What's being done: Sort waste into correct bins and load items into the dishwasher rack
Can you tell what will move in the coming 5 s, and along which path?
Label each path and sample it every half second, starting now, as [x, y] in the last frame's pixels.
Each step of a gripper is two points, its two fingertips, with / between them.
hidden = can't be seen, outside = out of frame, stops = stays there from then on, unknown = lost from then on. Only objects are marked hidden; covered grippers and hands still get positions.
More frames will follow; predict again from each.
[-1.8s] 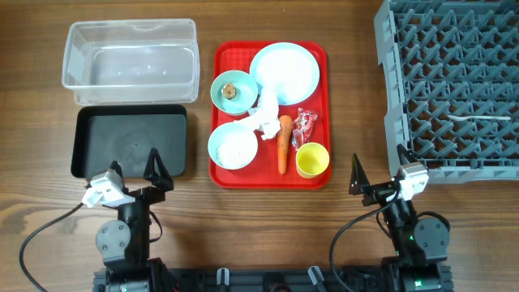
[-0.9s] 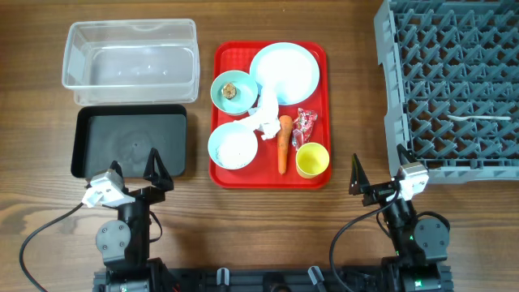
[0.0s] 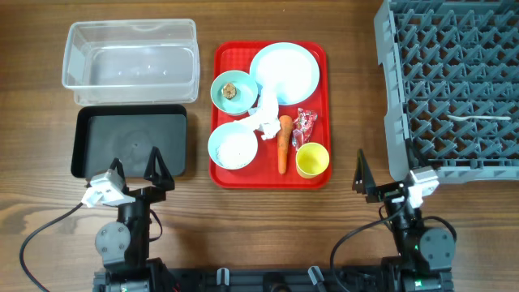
light blue bowl: [233, 145] [233, 145] [233, 145] [233, 145] [233, 145] [233, 145] [233, 145] [232, 150] [229, 153] [222, 150] [195, 138]
white rice: [234, 151] [234, 151] [234, 151] [234, 151] [234, 151] [234, 151] [234, 151] [234, 155] [232, 159] [224, 155] [197, 141]
robot's left gripper: [119, 158]/[154, 148] [122, 150]/[158, 144] [104, 124]/[143, 109] [166, 97]/[206, 84] [221, 118]/[245, 114] [258, 158]/[272, 161] [248, 148]/[265, 151] [250, 155]/[257, 156] [253, 157]/[253, 157] [243, 146]/[243, 146] [222, 127]/[222, 127]
robot's right gripper: [361, 149]/[406, 139] [370, 139]/[419, 128] [371, 88]/[425, 73] [357, 70]/[405, 55] [344, 83]/[386, 71] [343, 86]/[381, 76] [343, 86]/[380, 76] [346, 85]/[379, 76] stops

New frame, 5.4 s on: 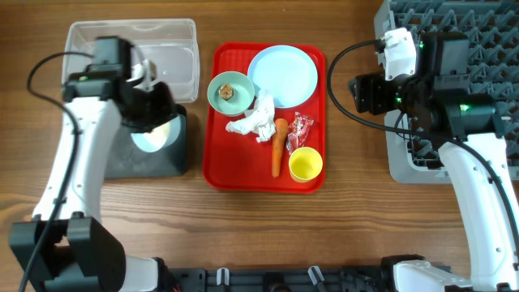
light blue bowl: [156, 129] [153, 140] [144, 132] [146, 126] [147, 123] [149, 124] [151, 119] [161, 111] [218, 138] [229, 153] [228, 153]
white rice: [157, 130] [148, 147] [140, 147] [132, 158] [133, 156] [135, 154] [137, 152] stops
robot's left gripper: [175, 115]/[175, 115] [163, 128]/[163, 128] [146, 122]/[146, 122] [143, 117]/[143, 117] [140, 112]/[140, 112] [141, 113]/[141, 113] [140, 112]/[140, 112] [164, 104]/[164, 104] [243, 144]/[243, 144] [245, 157]/[255, 159] [254, 122]/[277, 127]

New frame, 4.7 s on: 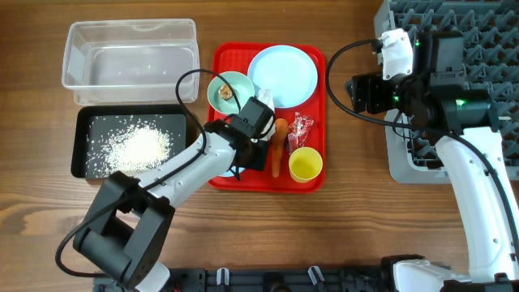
crumpled white napkin: [256, 117] [256, 117] hidden hidden hidden hidden hidden [165, 77] stops
robot's left gripper: [240, 154]/[261, 159] [253, 113]/[275, 118] [250, 120]/[268, 125] [257, 129]/[261, 130] [265, 118]/[265, 118] [230, 65]/[230, 65] [142, 50]/[144, 49] [132, 58]/[168, 46] [145, 52]/[183, 44] [217, 75]/[249, 83] [236, 100]/[259, 108]

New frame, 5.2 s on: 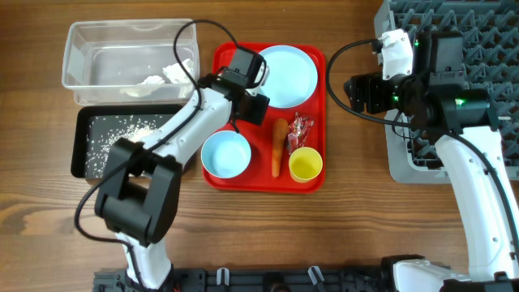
green bowl: hidden hidden hidden [212, 105] [173, 118] [159, 125] [155, 128] [158, 120] [161, 119] [161, 112] [204, 75]
brown food scrap: hidden hidden hidden hidden [160, 129] hidden hidden hidden hidden [157, 141] [157, 141]
robot's left gripper: [242, 105]/[261, 112] [251, 108]/[257, 110] [252, 107]/[253, 107] [249, 92]/[249, 92] [195, 109]/[196, 109] [153, 107]/[153, 107] [158, 119]/[158, 119] [155, 111]/[155, 111] [154, 110]/[154, 109] [155, 100]/[155, 100] [233, 67]/[233, 67]

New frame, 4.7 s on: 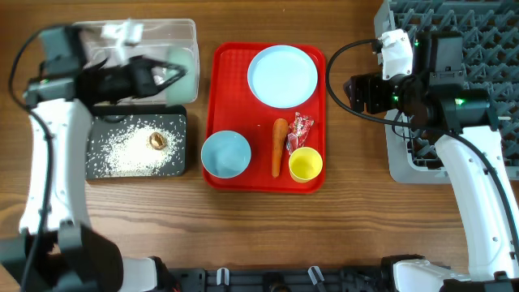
green bowl: [180, 76] [225, 74] [229, 91] [229, 98] stops
yellow cup: [305, 165] [305, 165] [305, 165] [305, 165] [305, 165] [305, 165] [305, 165] [305, 165] [303, 166] [295, 154] [289, 82]
robot's left gripper: [181, 72]/[181, 72] [256, 79]/[256, 79] [251, 104]/[251, 104] [251, 103]/[257, 105] [245, 102]/[268, 108] [270, 132]/[300, 145] [275, 147]/[300, 161] [279, 156]/[293, 163] [291, 162]/[292, 163] [282, 147]/[282, 147] [276, 82]/[276, 82]
robot's right gripper: [345, 87]/[382, 78] [345, 87]/[382, 78] [345, 87]/[382, 78] [345, 87]/[382, 78] [344, 87]/[383, 77] [344, 87]/[383, 77] [344, 87]/[383, 78] [344, 87]/[383, 78] [345, 87]/[383, 78] [346, 74]/[383, 71] [332, 64]/[364, 54]

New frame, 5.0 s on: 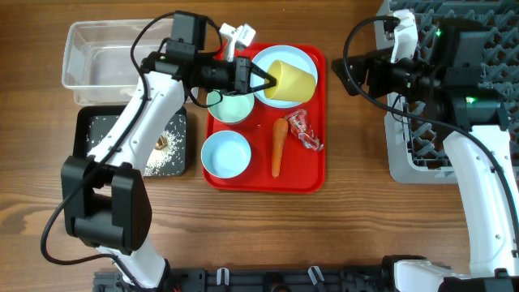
yellow cup: [289, 82] [281, 71] [279, 70] [281, 71] [283, 71] [290, 75] [298, 79] [336, 82] [419, 82] [461, 107] [462, 129]
robot's left gripper: [276, 82]/[276, 82] [268, 69]/[268, 69] [266, 67]/[266, 67] [271, 69]/[271, 69] [272, 69]/[272, 69] [270, 65]/[273, 67] [249, 66]/[256, 65] [240, 65]/[247, 64] [240, 66]/[247, 65] [236, 67]/[242, 66] [229, 72]/[242, 70]
robot's right gripper: [332, 64]/[364, 54] [317, 75]/[323, 51] [307, 88]/[303, 63] [286, 89]/[286, 67] [285, 83]/[286, 67] [284, 82]/[286, 66] [288, 80]/[301, 70] [320, 89]/[344, 86] [402, 63]/[432, 70] [469, 104]/[497, 122] [458, 117]/[485, 134]

